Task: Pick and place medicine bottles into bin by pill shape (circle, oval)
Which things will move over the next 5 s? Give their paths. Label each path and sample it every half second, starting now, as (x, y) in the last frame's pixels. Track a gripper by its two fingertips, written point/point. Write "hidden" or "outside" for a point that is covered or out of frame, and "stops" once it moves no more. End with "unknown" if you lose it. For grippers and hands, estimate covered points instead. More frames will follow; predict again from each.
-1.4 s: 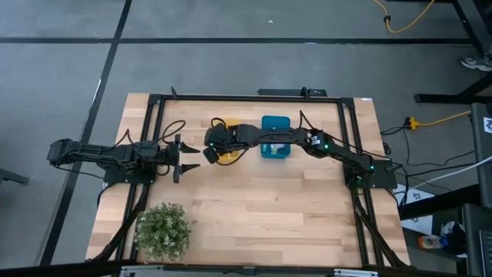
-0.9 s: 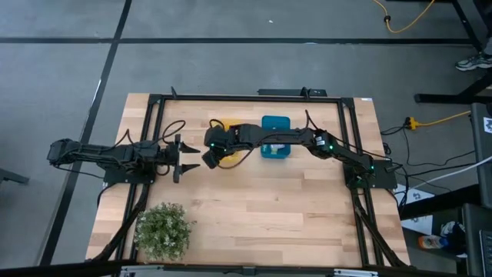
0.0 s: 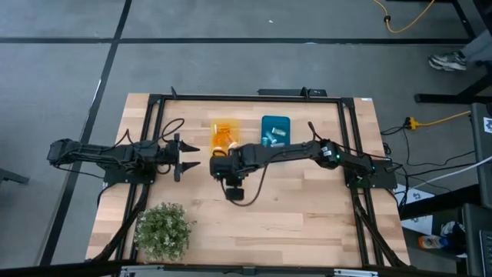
robot's right gripper: (229, 181)/(230, 178) (240, 190)/(240, 186) (247, 186)/(247, 182) (257, 189)/(257, 185) (295, 174)/(294, 170) (300, 165)/(299, 161) (314, 166)/(313, 162) (317, 166)/(315, 162) (312, 173)/(311, 169) stops

